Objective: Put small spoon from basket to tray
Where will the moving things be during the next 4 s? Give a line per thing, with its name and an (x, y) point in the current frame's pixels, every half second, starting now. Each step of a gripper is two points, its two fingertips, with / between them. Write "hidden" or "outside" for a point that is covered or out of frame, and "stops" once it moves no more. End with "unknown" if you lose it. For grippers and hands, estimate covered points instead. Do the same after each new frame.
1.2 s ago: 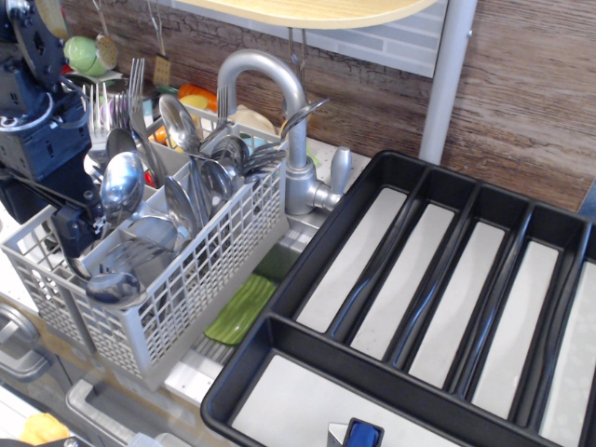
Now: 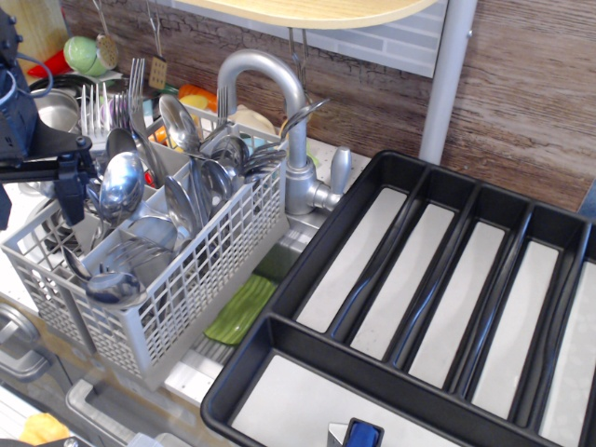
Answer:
small metal spoon: (107, 291) (107, 291) (106, 290) (98, 248) (141, 165) (194, 106) (239, 156) (283, 206) (299, 251)
black robot gripper: (2, 229)/(74, 223) (20, 263)/(90, 250) (45, 286)/(93, 272) (51, 241)/(70, 236) outside outside outside outside (265, 198)/(277, 206)

